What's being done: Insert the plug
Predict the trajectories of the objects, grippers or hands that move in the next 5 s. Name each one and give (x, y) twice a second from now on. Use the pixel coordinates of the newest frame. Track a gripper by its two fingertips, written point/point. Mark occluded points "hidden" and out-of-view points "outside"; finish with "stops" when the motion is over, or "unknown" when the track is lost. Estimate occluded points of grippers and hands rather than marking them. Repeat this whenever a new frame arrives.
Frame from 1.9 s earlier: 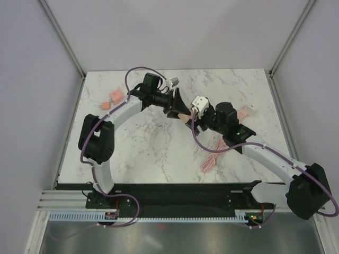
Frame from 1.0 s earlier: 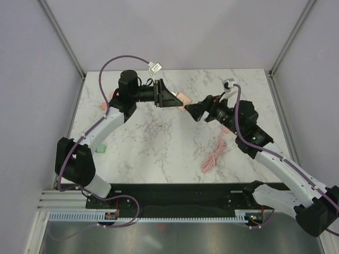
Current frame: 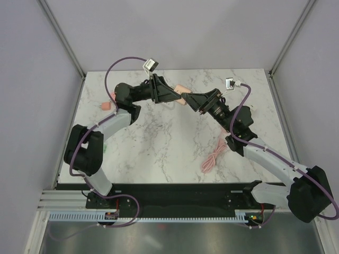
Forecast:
beige cube plug adapter: (182, 94) (193, 93) (201, 96) (201, 104) (201, 107) (196, 107) (194, 112) (194, 116) stops
white triangular power strip: (165, 98) (165, 98) (165, 98) (165, 98) (167, 100) (178, 111) (183, 116) stops
robot's left gripper: (184, 97)/(181, 96) (185, 97)/(182, 96) (168, 76)/(172, 73) (157, 86)/(159, 85) (160, 92)/(162, 91) (169, 108)/(171, 107) (158, 114)/(163, 112) (147, 114)/(162, 111) (143, 117)/(158, 113) stops
robot's right gripper: (182, 94)/(186, 94) (184, 92)/(187, 92) (202, 94)/(207, 95) (201, 100)/(208, 101) (202, 103)/(212, 103) (195, 95)/(206, 94) (188, 111)/(198, 108) (189, 114)/(200, 112) (187, 112)/(198, 110) stops

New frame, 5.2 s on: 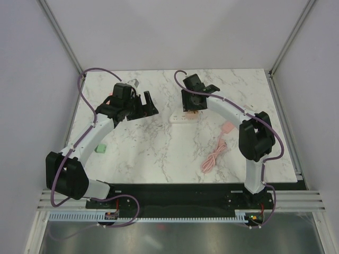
robot's left gripper: (142, 115)/(157, 112) (142, 115)/(157, 111) (141, 115)/(157, 112) (141, 115)/(157, 111) (141, 115)/(156, 111) (140, 115)/(156, 111) (140, 115)/(155, 111) (138, 114)/(154, 110) (122, 112)/(136, 102) (99, 106)/(112, 94) (98, 93)/(114, 92)
robot's right gripper: (186, 109)/(197, 108) (188, 113)/(199, 111) (188, 112)/(199, 111) (188, 114)/(199, 113) (187, 114)/(198, 113) (187, 113)/(198, 113) (181, 112)/(197, 110) (190, 104)/(191, 104) (190, 115)/(191, 115) (180, 111)/(197, 108) (184, 109)/(200, 104)

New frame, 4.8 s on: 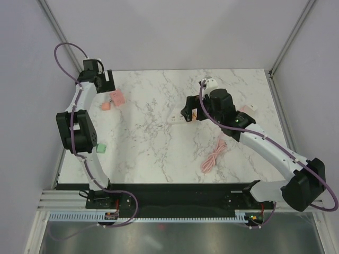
pink cube plug adapter: (117, 96) (118, 98) (122, 98) (129, 102) (133, 105) (135, 105) (144, 102) (157, 94) (161, 92) (163, 93) (175, 91)
robot's left gripper: (96, 92)/(113, 89) (102, 93)/(117, 92) (112, 94)/(126, 93) (121, 102)/(134, 101) (123, 98)/(138, 99) (130, 102)/(141, 103) (140, 98)/(150, 96) (156, 98)/(158, 90) (157, 98)/(157, 89) (160, 99)/(160, 91) (158, 105)/(162, 95)
robot's right gripper: (182, 111)/(198, 107) (185, 107)/(202, 102) (184, 109)/(200, 104) (184, 113)/(200, 109) (185, 115)/(201, 111) (185, 115)/(201, 111) (183, 110)/(199, 109) (161, 110)/(178, 103) (154, 103)/(172, 95) (152, 97)/(169, 89) (158, 98)/(170, 90)

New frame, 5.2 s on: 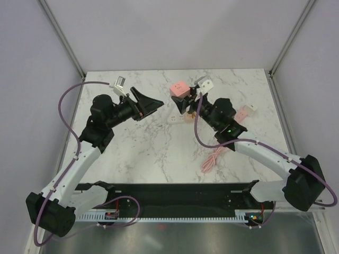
pink cube plug adapter: (180, 91) (181, 129) (182, 138) (182, 138) (183, 139) (177, 120) (169, 111) (170, 113) (171, 115) (172, 116) (175, 116)
robot's left gripper: (157, 108)/(163, 102) (167, 109)/(172, 121) (177, 125)/(179, 140) (180, 132)/(181, 143) (181, 133)/(182, 143) (169, 117)/(179, 122) (161, 109)/(173, 106) (165, 109)/(176, 105) (164, 115)/(175, 111) (165, 115)/(176, 112) (168, 115)/(179, 112)
robot's right gripper: (172, 97)/(183, 88) (179, 140)/(181, 128) (182, 148)/(182, 136) (181, 145)/(181, 133) (181, 143)/(182, 129) (196, 107)/(208, 103) (202, 106)/(216, 107) (204, 107)/(218, 107) (204, 107)/(218, 107) (204, 107)/(218, 107) (203, 110)/(216, 111)

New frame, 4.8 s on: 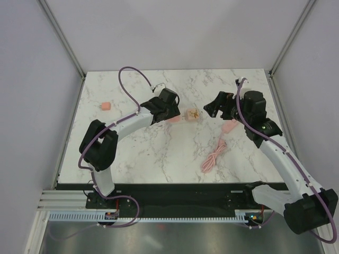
robot's right gripper: (205, 107)/(219, 108) (198, 115)/(208, 115) (194, 112)/(202, 113) (193, 111)/(199, 112) stops

